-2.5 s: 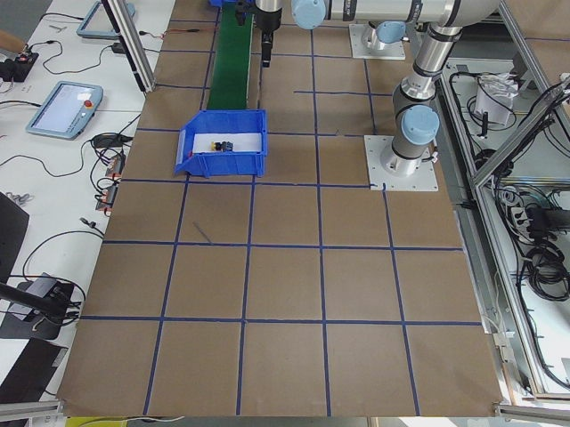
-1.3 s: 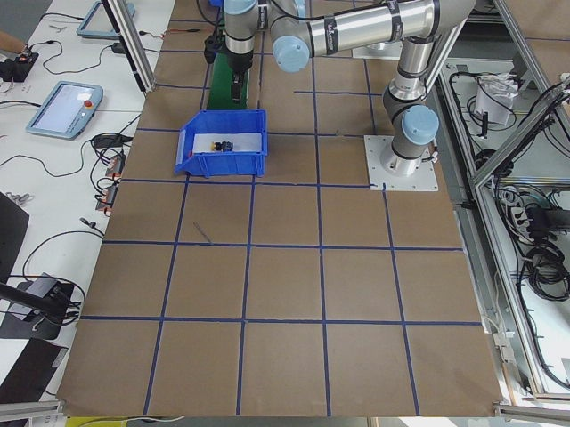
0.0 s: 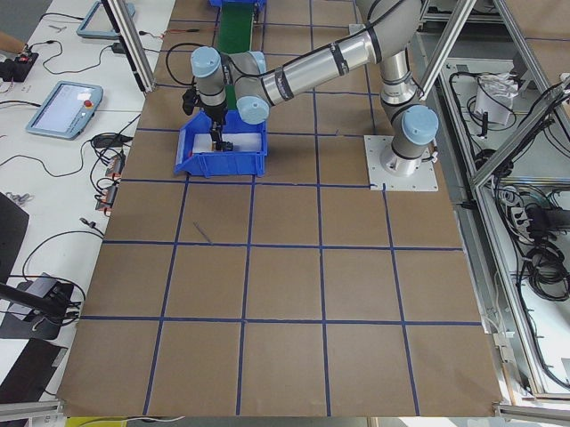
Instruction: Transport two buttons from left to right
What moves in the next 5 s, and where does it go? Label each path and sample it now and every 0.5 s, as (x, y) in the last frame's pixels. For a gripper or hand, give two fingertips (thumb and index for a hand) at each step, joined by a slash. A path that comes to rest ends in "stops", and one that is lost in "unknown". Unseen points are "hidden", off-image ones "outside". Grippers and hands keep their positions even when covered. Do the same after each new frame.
yellow-capped push button: (222, 146) (222, 146) (222, 146) (222, 145) (220, 139) (220, 130) (224, 107) (223, 102) (222, 97) stops
robot's left gripper: (220, 143)/(223, 125) (224, 147)/(227, 130) (224, 151)/(227, 135) (224, 154)/(227, 138) (226, 153)/(228, 140) (224, 136)/(226, 128) (230, 114)/(232, 105) (229, 99)/(231, 91) (224, 101)/(226, 94) (229, 101)/(231, 94) (226, 100)/(230, 88)

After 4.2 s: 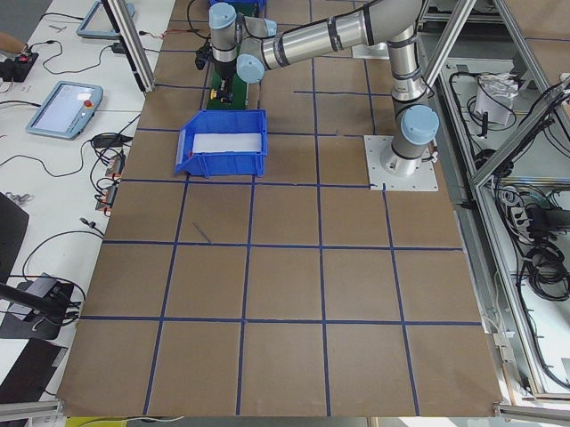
human hand: (21, 52)/(28, 48) (21, 52)/(28, 48) (21, 52)/(28, 48) (21, 52)/(28, 48) (21, 52)/(28, 48) (20, 51)/(26, 48) (14, 48)/(17, 49) (7, 45)/(7, 50) (7, 45)/(4, 52) (17, 47)/(11, 57) (21, 47)/(19, 52)
robot's left gripper: (226, 102)/(228, 95) (229, 100)/(232, 93) (223, 100)/(229, 84) (217, 104)/(221, 86) (220, 112)/(223, 94) (223, 116)/(228, 97) (229, 116)/(235, 98) (222, 122)/(233, 105) (212, 130)/(230, 116) (203, 133)/(224, 124) (200, 137)/(223, 131)

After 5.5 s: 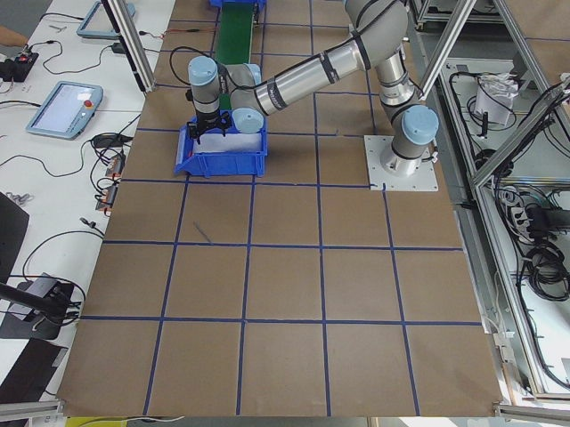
robot's left gripper: (200, 143)/(222, 136) (198, 146)/(221, 138) (198, 147)/(220, 140) (195, 148)/(218, 140) (191, 147)/(214, 140) (192, 151)/(214, 143) (193, 154)/(215, 145) (195, 156)/(217, 148) stops
robot's right gripper: outside outside outside (255, 3)/outside (242, 15)/(244, 4) (236, 27)/(238, 16) (233, 38)/(237, 27) (233, 46)/(239, 35) (233, 57)/(238, 46) (231, 61)/(236, 49) (228, 65)/(234, 53)

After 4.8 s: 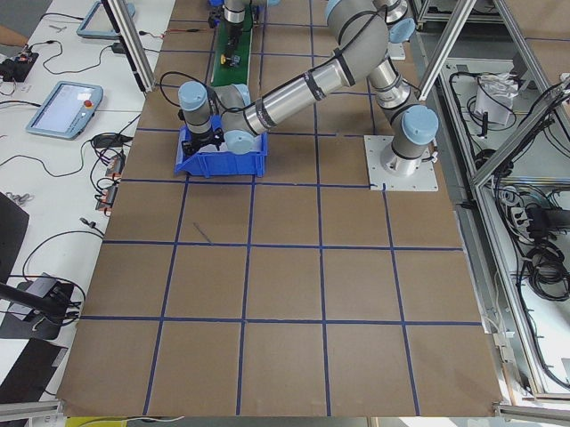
robot's left gripper: (196, 158)/(217, 150) (198, 157)/(213, 152) (199, 153)/(208, 150) (197, 144)/(207, 141) (195, 148)/(214, 142) (195, 155)/(218, 148) stops
robot's right gripper: (229, 64)/(235, 51) (228, 65)/(233, 54) (229, 61)/(231, 55) (226, 38)/(227, 32) (234, 2)/outside outside outside outside outside outside outside

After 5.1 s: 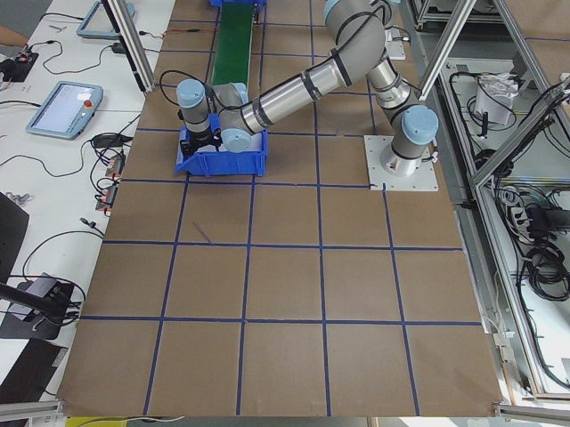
red-capped push button: hidden hidden hidden hidden hidden hidden hidden hidden hidden (200, 143) (204, 124)
robot's left gripper: (194, 159)/(216, 151) (197, 159)/(213, 153) (197, 156)/(210, 152) (197, 152)/(210, 148) (195, 155)/(217, 147) (196, 158)/(219, 150) (197, 159)/(219, 151) (202, 159)/(215, 155) (200, 157)/(213, 153) (198, 150)/(211, 146) (201, 133)/(215, 129)

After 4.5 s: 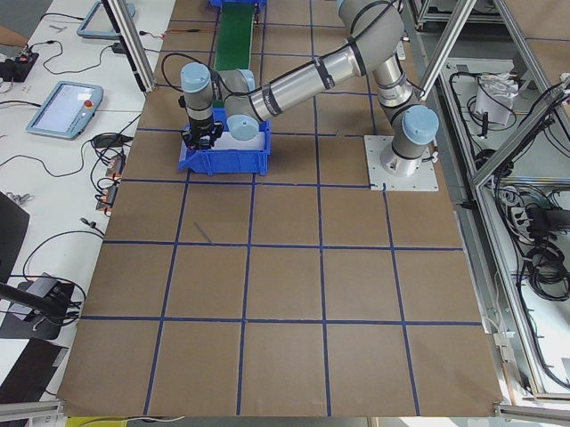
red-capped push button: (200, 143) (205, 123) (209, 103) (213, 93) (216, 93) (220, 93) (221, 92) (223, 91) (224, 90) stops
robot's left gripper: (198, 150)/(211, 146) (201, 133)/(215, 129) (206, 110)/(220, 106) (211, 96)/(224, 93) (214, 94)/(226, 90) (218, 95)/(230, 91) (213, 93)/(232, 86) (211, 98)/(231, 89) (234, 91)/(252, 76) (252, 76)/(270, 60) (262, 77)/(279, 61)

